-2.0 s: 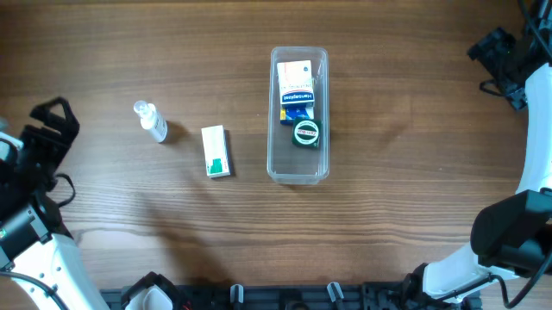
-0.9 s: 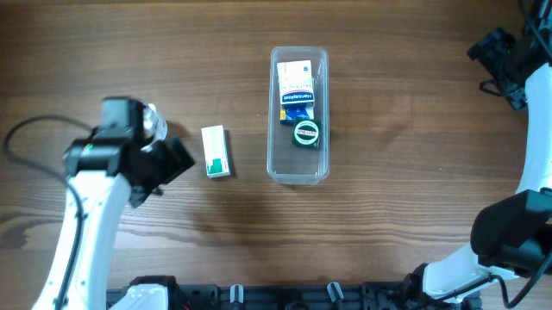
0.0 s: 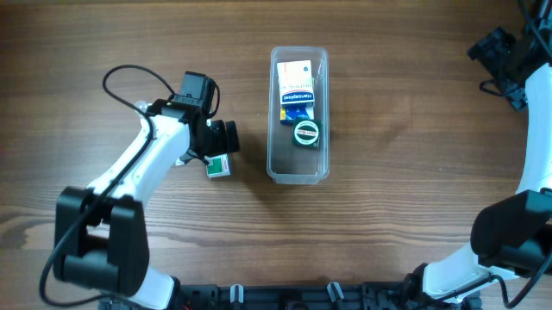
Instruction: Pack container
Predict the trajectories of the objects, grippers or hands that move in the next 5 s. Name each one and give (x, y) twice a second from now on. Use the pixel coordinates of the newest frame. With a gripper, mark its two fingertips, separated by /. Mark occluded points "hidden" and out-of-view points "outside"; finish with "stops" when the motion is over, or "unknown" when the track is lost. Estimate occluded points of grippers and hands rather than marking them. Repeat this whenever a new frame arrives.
white and green box: (216, 152) (216, 152) (216, 152) (216, 152) (216, 152) (216, 152) (214, 153) (242, 127) (285, 118) (305, 130) (307, 144)
robot's left gripper: (195, 154)/(234, 145) (198, 157)/(236, 151) (196, 159)/(234, 153) (199, 162)/(237, 156) (203, 160)/(232, 155) (207, 159)/(227, 156) (209, 159)/(225, 157) (222, 130)/(239, 128) (290, 125)/(309, 127) (303, 133)/(321, 134) (301, 139)/(320, 140)

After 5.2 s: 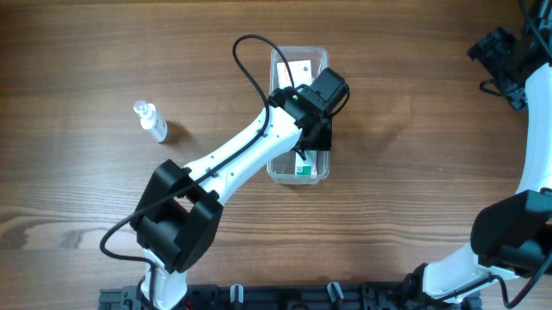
robot's left gripper: (300, 140)/(322, 140) (272, 116)/(319, 118) (134, 110)/(183, 93) (125, 103)/(168, 91) (133, 99)/(177, 101) (122, 107)/(165, 108) (129, 111)/(171, 111) (137, 118)/(173, 118) (143, 117)/(167, 117) (145, 122)/(166, 122) (147, 122)/(164, 121)

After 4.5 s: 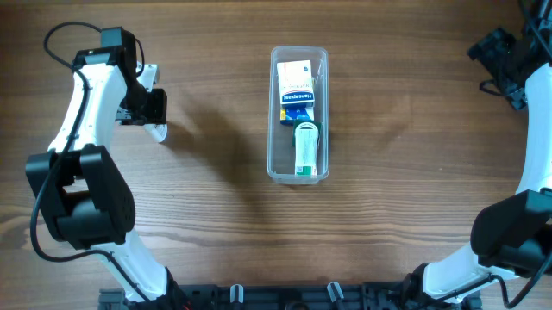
robot's left gripper: (145, 122)/(166, 122) (147, 122)/(164, 121) (148, 122)/(162, 121) (148, 119)/(162, 119) (153, 97)/(168, 95) (130, 100)/(154, 98) (137, 105)/(162, 102) (143, 110)/(167, 108) (145, 112)/(168, 109) (146, 114)/(170, 111) (150, 116)/(169, 113)

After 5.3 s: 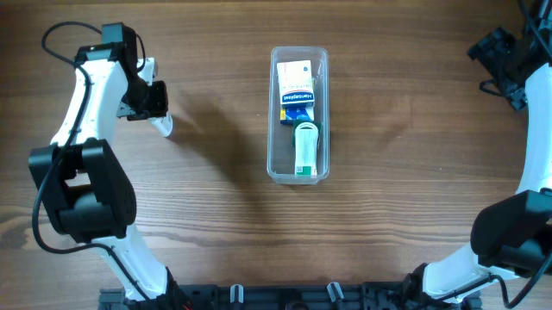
small white bottle: (157, 118) (168, 114) (208, 94) (273, 122) (287, 135) (285, 142) (282, 140) (281, 138) hidden (281, 138) (281, 138)
robot's left gripper: (153, 116)/(166, 115) (159, 114)/(169, 113) (208, 91)/(219, 92) (274, 123)/(285, 125) (284, 134)/(296, 135) (279, 143)/(292, 143) (278, 146)/(293, 146) (276, 148)/(293, 148) (239, 160)/(285, 161) (215, 192)/(270, 217) (207, 190)/(263, 215)

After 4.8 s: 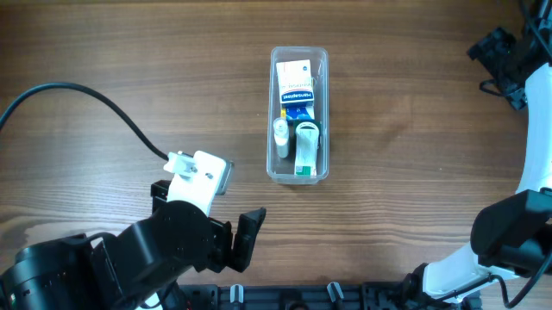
robot's left gripper: (207, 189)/(263, 214) (241, 181)/(291, 212) (203, 165)/(244, 182) (184, 164)/(224, 179) (170, 163)/(211, 172) stops
robot's right gripper: (480, 55)/(512, 90) (480, 54)/(512, 90) (480, 54)/(512, 90) (480, 54)/(512, 90) (480, 54)/(512, 90) (480, 54)/(512, 90) (477, 45)/(511, 81) (531, 45)/outside (484, 145)/(503, 187) (444, 143)/(469, 169) (411, 150)/(451, 158)

